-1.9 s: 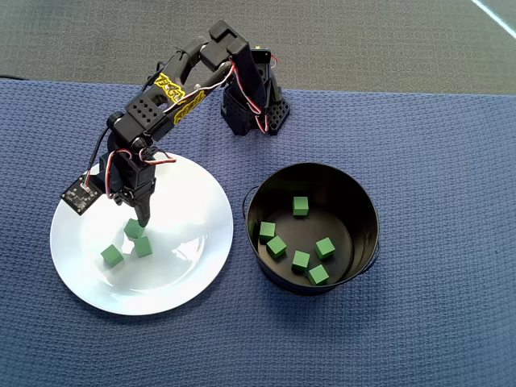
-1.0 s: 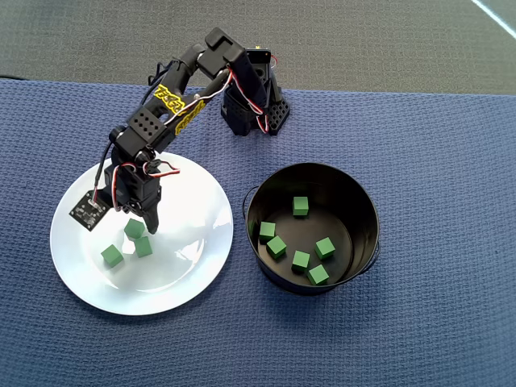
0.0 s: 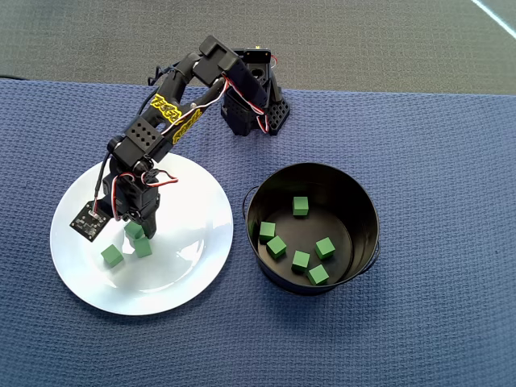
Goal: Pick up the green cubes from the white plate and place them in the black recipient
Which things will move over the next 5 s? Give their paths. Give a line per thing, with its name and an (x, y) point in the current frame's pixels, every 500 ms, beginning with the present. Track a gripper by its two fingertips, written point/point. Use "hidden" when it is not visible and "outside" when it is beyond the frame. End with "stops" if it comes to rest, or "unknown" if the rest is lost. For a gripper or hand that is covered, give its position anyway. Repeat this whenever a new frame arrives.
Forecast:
green cube: (134, 230) (134, 218) (173, 194) (271, 208) (322, 217) (329, 218) stops
green cube: (142, 248) (142, 248) (142, 248) (142, 248) (142, 248) (142, 248) (142, 248) (141, 248) (140, 245) (157, 226) (227, 205)
green cube: (301, 260) (301, 260) (301, 260) (301, 260) (298, 271) stops
gripper: (127, 224)/(140, 234) (119, 226)/(121, 228) (167, 187)/(168, 190) (279, 206)/(281, 208) (289, 211)/(306, 235) (183, 230)/(196, 253) (147, 236)/(161, 259) (142, 238)/(150, 260) (135, 239)/(139, 251) (137, 224)/(137, 227) (243, 202)/(244, 205)

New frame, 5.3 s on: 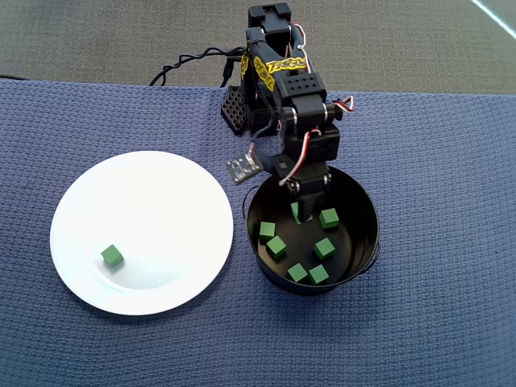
gripper: (296, 209)/(297, 212) (248, 210)/(261, 245) (135, 210)/(134, 213) (102, 221)/(102, 221) (94, 217)/(94, 217) (93, 231)/(96, 234) (97, 243)/(123, 267) (99, 250)/(129, 277) (94, 254)/(112, 270) (97, 253)/(99, 255) (105, 238)/(107, 241)

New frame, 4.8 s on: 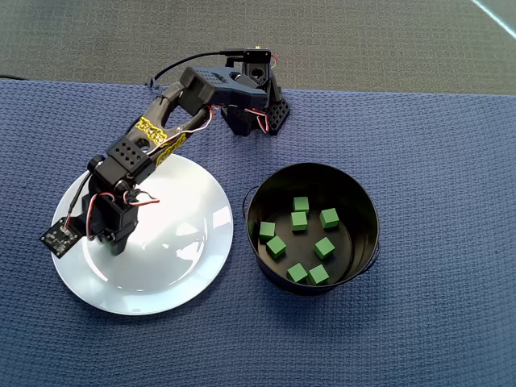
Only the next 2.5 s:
green cube: hidden (183, 202) (246, 197) (298, 235) (305, 262) (305, 262)
green cube: (276, 247) (276, 247) (276, 247) (275, 253) (275, 257) (275, 257)
gripper: (104, 245)/(106, 248) (134, 215)/(135, 218) (262, 186)/(263, 188) (286, 191)/(305, 214) (246, 173)/(246, 174) (242, 160)/(242, 160)

